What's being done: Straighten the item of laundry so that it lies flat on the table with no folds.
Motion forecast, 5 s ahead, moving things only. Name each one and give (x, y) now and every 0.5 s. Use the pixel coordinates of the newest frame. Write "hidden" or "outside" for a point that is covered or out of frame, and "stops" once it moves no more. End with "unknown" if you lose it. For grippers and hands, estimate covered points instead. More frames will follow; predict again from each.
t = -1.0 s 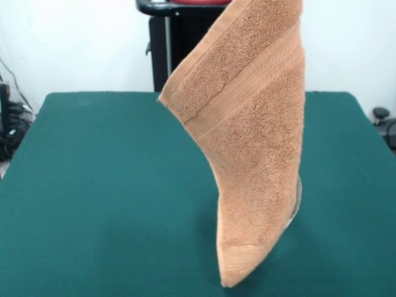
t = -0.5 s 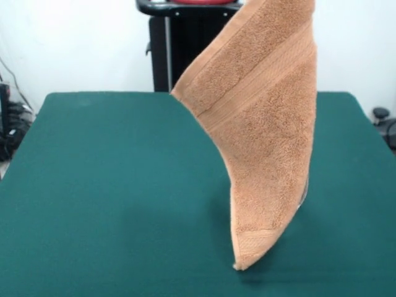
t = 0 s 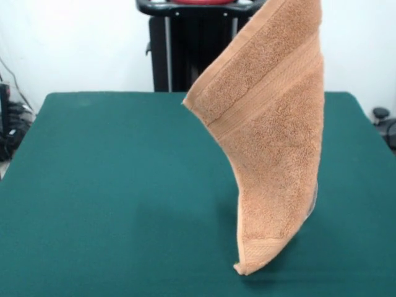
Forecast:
orange towel: (272, 118) (272, 129) (252, 126) (221, 119) (217, 116) (217, 116) (218, 193) (218, 215) stops

